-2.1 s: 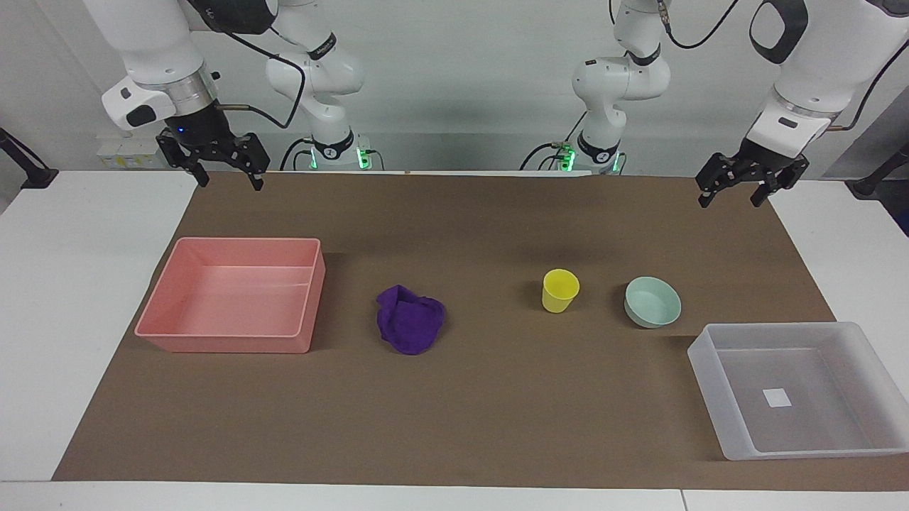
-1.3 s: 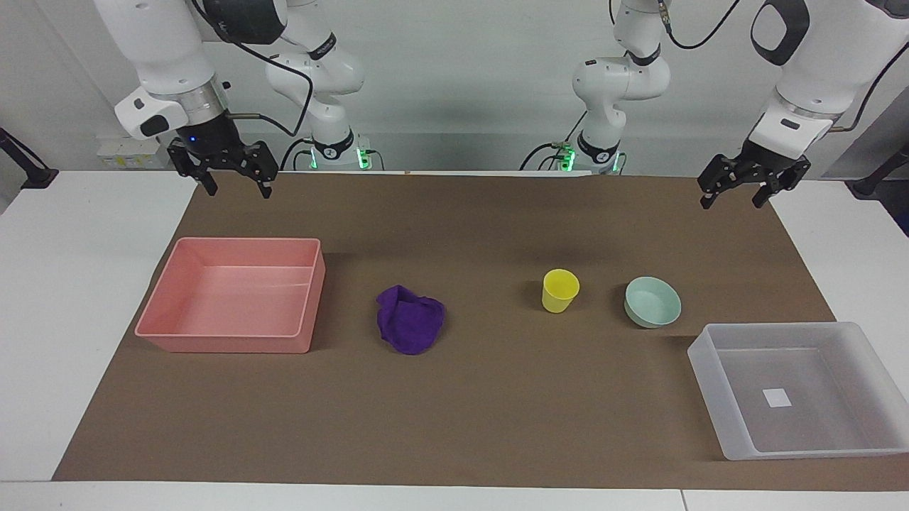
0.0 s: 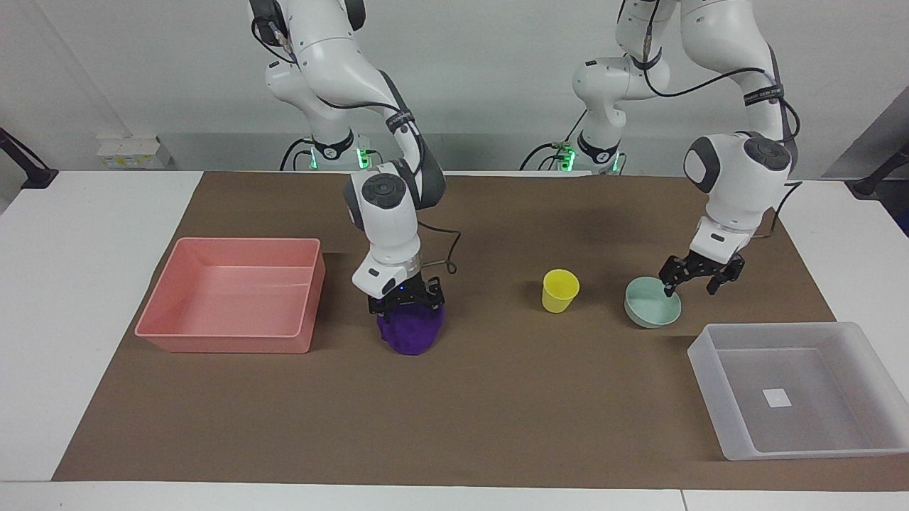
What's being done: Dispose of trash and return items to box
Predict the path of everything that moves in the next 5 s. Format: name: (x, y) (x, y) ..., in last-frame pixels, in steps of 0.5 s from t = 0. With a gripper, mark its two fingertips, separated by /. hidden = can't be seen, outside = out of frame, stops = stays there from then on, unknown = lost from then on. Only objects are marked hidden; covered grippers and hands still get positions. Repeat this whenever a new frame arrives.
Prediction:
purple cloth: (411, 319) (411, 322) (405, 311) (382, 283) (327, 244) (259, 242) (245, 275) (253, 287) stops
pale green bowl: (652, 302) (652, 302) (655, 300) (688, 301) (750, 333) (781, 378) (775, 392) stops
robot's left gripper: (671, 295)/(710, 292) (659, 307)/(687, 306) (672, 307)/(674, 307) (711, 298)/(713, 298) (785, 330)/(786, 330) (807, 377)/(808, 377) (798, 388)/(799, 387) (788, 388)/(807, 384) (769, 358)/(814, 355) (677, 301)/(723, 302) (592, 292)/(635, 297)
robot's right gripper: (388, 320)/(429, 315) (391, 326)/(420, 321) (397, 312)/(400, 311) (373, 274)/(376, 274) (316, 227)/(320, 227) (226, 234)/(230, 233) (225, 270)/(229, 270) (241, 290)/(245, 290) (227, 289)/(258, 290) (234, 258)/(276, 265) (206, 205)/(253, 213)

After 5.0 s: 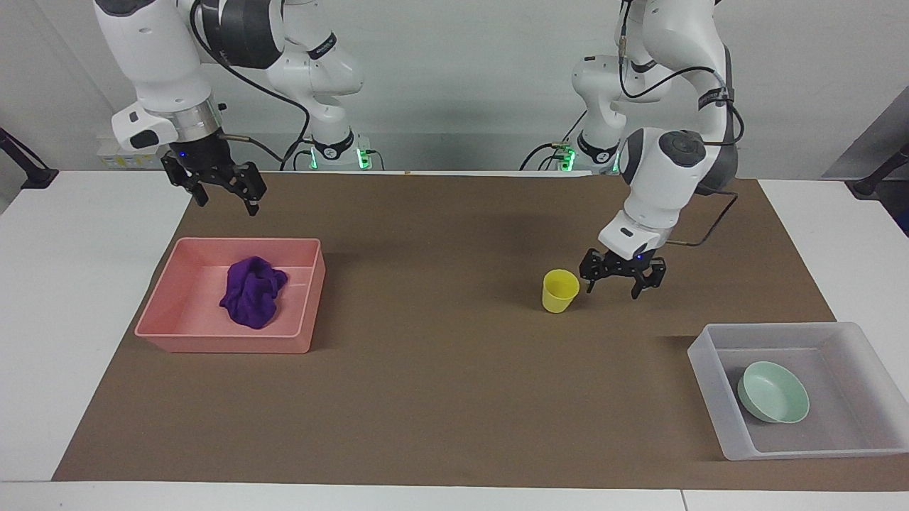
yellow cup: (560, 290) (560, 290) (560, 292) (632, 312) (729, 345) (776, 371) (783, 382) stops
robot's left gripper: (589, 292)/(631, 297) (561, 289)/(597, 294) (573, 296)/(576, 297) (652, 312)/(653, 312) (754, 340)/(755, 340) (804, 371)/(805, 371) (795, 378)/(796, 377) (788, 380)/(801, 374) (786, 356)/(830, 351) (701, 302)/(749, 304) (668, 244)/(714, 247)
robot's right gripper: (204, 201)/(252, 210) (192, 170)/(241, 179) (199, 171)/(248, 177) stops

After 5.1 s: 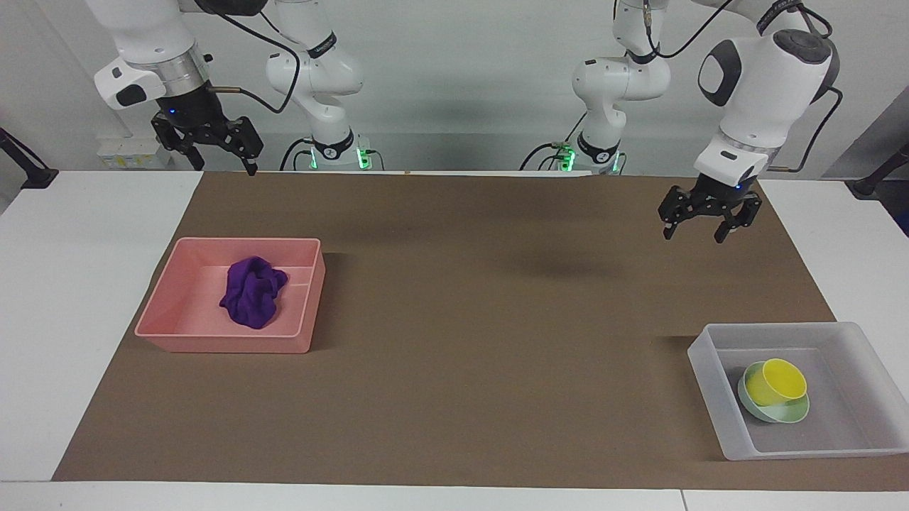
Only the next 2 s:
robot's left gripper: (670, 238)/(717, 240) (693, 218)/(744, 221) (694, 216)/(744, 218) (698, 214)/(748, 215) (701, 211)/(751, 211)

